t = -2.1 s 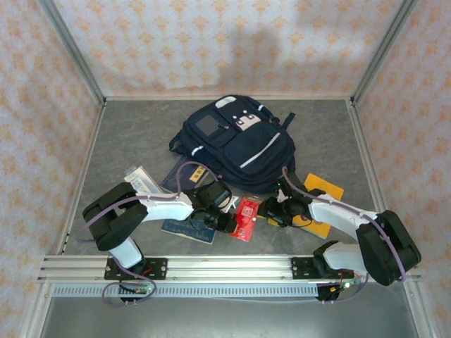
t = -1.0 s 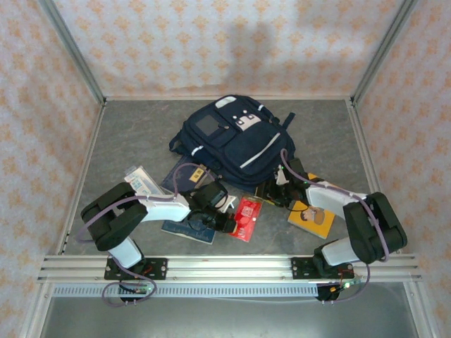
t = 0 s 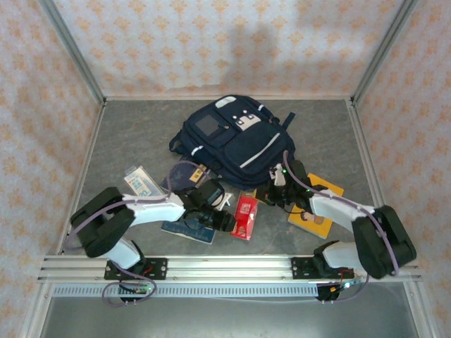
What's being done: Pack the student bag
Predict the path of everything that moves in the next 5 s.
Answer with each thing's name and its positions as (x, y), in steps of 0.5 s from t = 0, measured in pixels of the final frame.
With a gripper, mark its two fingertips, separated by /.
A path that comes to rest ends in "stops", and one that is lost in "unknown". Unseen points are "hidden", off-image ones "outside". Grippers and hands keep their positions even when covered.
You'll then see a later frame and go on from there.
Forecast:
red blister package: (245, 215) (240, 194) (236, 193) (237, 190) (238, 184) (220, 167) (216, 162) (232, 162) (290, 154) (322, 165) (319, 168)
robot's left gripper: (228, 226)/(234, 228) (211, 191)/(227, 192) (233, 185)/(238, 185) (237, 181)/(237, 181) (237, 175)/(237, 175) (210, 154)/(210, 154) (210, 156)/(210, 156) (210, 166)/(216, 157) (231, 142)/(254, 144) (248, 146)/(268, 159) (255, 152)/(265, 160)
robot's right gripper: (254, 196)/(254, 196) (249, 174)/(249, 174) (245, 171)/(245, 171) (247, 167)/(251, 171) (249, 171)/(250, 176) (244, 175)/(245, 183) (226, 170)/(227, 175) (239, 168)/(239, 168) (303, 160)/(303, 160) (325, 173)/(325, 173) (321, 178)/(321, 178)

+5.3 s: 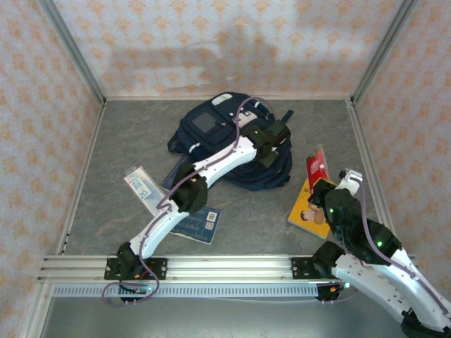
red blister package: (318, 170) (317, 168) (290, 169) (269, 161) hidden hidden (254, 164) hidden hidden hidden hidden
navy backpack: (234, 141) (237, 146) (239, 150) (241, 153) (242, 152) (242, 149) stops
robot's left gripper: (262, 155)/(262, 155) (256, 130)/(256, 130) (253, 130)/(253, 130) (255, 130)/(255, 130) (259, 127)/(259, 127) (258, 117)/(258, 117) (258, 119)/(258, 119) (254, 117)/(262, 116) (164, 129)/(183, 120) (123, 180)/(140, 163) (129, 177)/(134, 157)
robot's right gripper: (321, 179)/(321, 179) (320, 178)/(321, 178) (295, 178)/(295, 178) (272, 162)/(272, 163) (255, 139)/(255, 139) (246, 117)/(247, 131) (262, 136)/(267, 149) (301, 160)/(310, 172) (281, 170)/(294, 176) (258, 176)/(274, 179) (257, 179)/(271, 182)

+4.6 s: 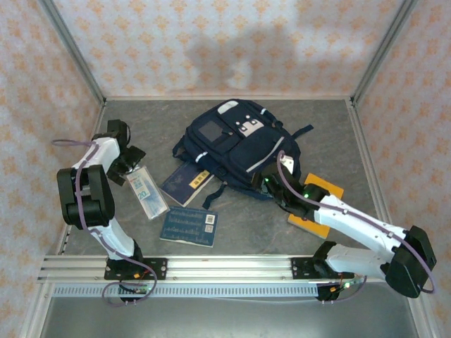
clear plastic stationery pack: (147, 192) (147, 192) (147, 192) (146, 192) (144, 189) (146, 182) (160, 187) (186, 205) (198, 208) stops
robot's left gripper: (123, 180)/(138, 161) (131, 177)/(135, 159) (134, 179)/(135, 170) (135, 172)/(135, 172) (136, 167)/(136, 167) (139, 148)/(139, 148) (169, 160)/(169, 160) (210, 189)/(210, 189) (226, 201)/(226, 201) (223, 203)/(234, 201) (180, 190)/(189, 185)
robot's right gripper: (259, 177)/(274, 180) (257, 178)/(271, 182) (259, 178)/(272, 182) (259, 178)/(271, 182) (256, 178)/(268, 182) (246, 171)/(262, 174) (232, 173)/(248, 176) (227, 183)/(241, 190) (226, 189)/(235, 200) (225, 184)/(229, 196) (228, 193)/(237, 201)

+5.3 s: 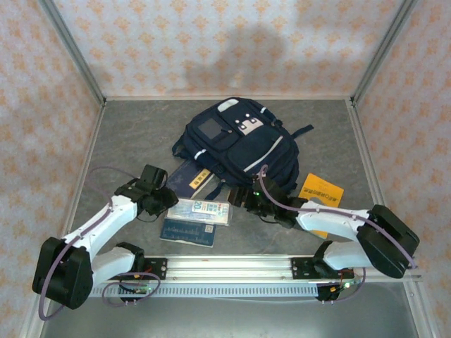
clear plastic stationery pack: (199, 211) (199, 211) (199, 212) (199, 212) (200, 212) (201, 211) (202, 207) (235, 189) (309, 156) (322, 160) (336, 164)
robot's left gripper: (167, 206)/(174, 201) (168, 206)/(175, 202) (170, 203)/(176, 200) (170, 203)/(176, 200) (170, 203)/(176, 199) (173, 202)/(178, 198) (173, 201)/(179, 197) (164, 193)/(178, 184) (227, 141)/(253, 151) (252, 147)/(271, 161) (265, 157)/(271, 161)
robot's right gripper: (230, 196)/(244, 202) (230, 209)/(246, 214) (229, 209)/(241, 213) (221, 209)/(232, 213) (227, 211)/(237, 215) (217, 212)/(223, 216) (213, 208)/(216, 210) (234, 186)/(234, 186) (314, 168)/(315, 168) (345, 179)/(346, 179) (345, 182)/(345, 182)

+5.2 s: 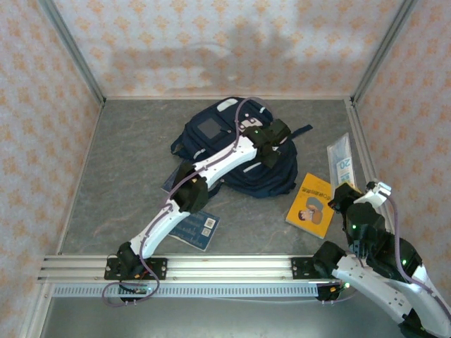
red blister package: hidden (251, 166) (246, 167) (245, 168) (245, 170) (240, 163) (249, 168) (254, 170) hidden hidden hidden
navy backpack: (238, 146) (239, 148) (236, 148) (237, 149) (236, 149) (230, 140) (233, 144) stops
clear plastic stationery pack: (342, 165) (326, 166) (285, 165) (264, 161) hidden hidden hidden hidden hidden hidden hidden
robot's left gripper: (266, 157)/(266, 157) (250, 122)/(250, 122) (247, 119)/(247, 119) (251, 119)/(251, 119) (253, 119)/(253, 119) (246, 113)/(246, 113) (250, 116)/(250, 116) (250, 119)/(250, 119) (255, 154)/(266, 155) (209, 170)/(225, 172) (196, 177)/(212, 178)
robot's right gripper: (345, 182)/(345, 182) (328, 179)/(329, 179) (291, 171)/(291, 172) (271, 163)/(271, 164) (244, 143)/(244, 144) (229, 129)/(235, 139) (250, 145)/(259, 155) (282, 157)/(295, 166) (299, 173)/(319, 183) (308, 188)/(333, 204) (306, 195)/(330, 211)

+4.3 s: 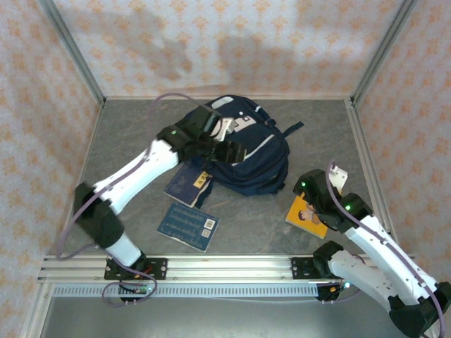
yellow book: (314, 206) (314, 206) (314, 206) (311, 205) (300, 203) (278, 207) (278, 206) (278, 206) (279, 209) (278, 212) (276, 209)
robot's left gripper: (229, 155)/(243, 156) (196, 176)/(212, 178) (196, 179)/(212, 180) (209, 185)/(224, 187) (236, 186)/(252, 189) (243, 189)/(257, 191) (256, 194)/(269, 198) (267, 186)/(281, 191) (264, 197)/(277, 200) (259, 206)/(271, 208) (258, 205)/(266, 207)
robot's right gripper: (305, 184)/(331, 197) (307, 192)/(331, 208) (304, 199)/(328, 214) (312, 193)/(330, 211) (292, 192)/(309, 203) (269, 203)/(285, 212) (295, 204)/(307, 216) (296, 207)/(308, 221) (289, 205)/(301, 218) (286, 204)/(299, 217) (277, 196)/(287, 207)

